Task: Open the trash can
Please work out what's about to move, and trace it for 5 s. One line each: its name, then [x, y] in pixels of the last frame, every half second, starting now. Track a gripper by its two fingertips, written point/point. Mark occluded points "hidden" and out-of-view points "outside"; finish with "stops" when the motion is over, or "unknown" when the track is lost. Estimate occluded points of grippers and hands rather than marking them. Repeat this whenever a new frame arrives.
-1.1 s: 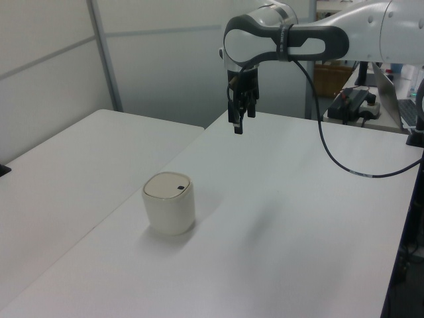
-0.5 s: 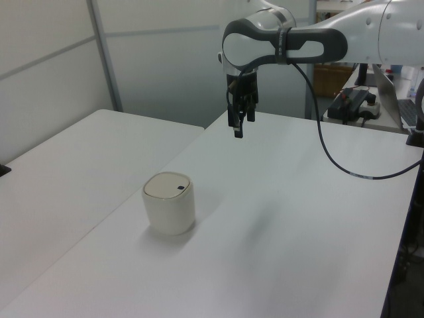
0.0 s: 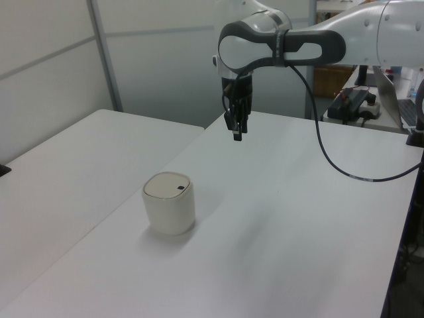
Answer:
cream trash can lid: [167, 185] [167, 185] [167, 185] [167, 186] [167, 186] [162, 180] [152, 168] stops
gripper: [244, 132]/[238, 140] [218, 146]/[217, 146] [189, 163]/[188, 163] [176, 182]/[175, 182] [176, 183]/[176, 183] [177, 174]/[176, 175] [193, 146]/[189, 150] [223, 128]/[213, 138] [234, 123]/[221, 139] [237, 126]/[224, 142] [238, 127]/[225, 143]

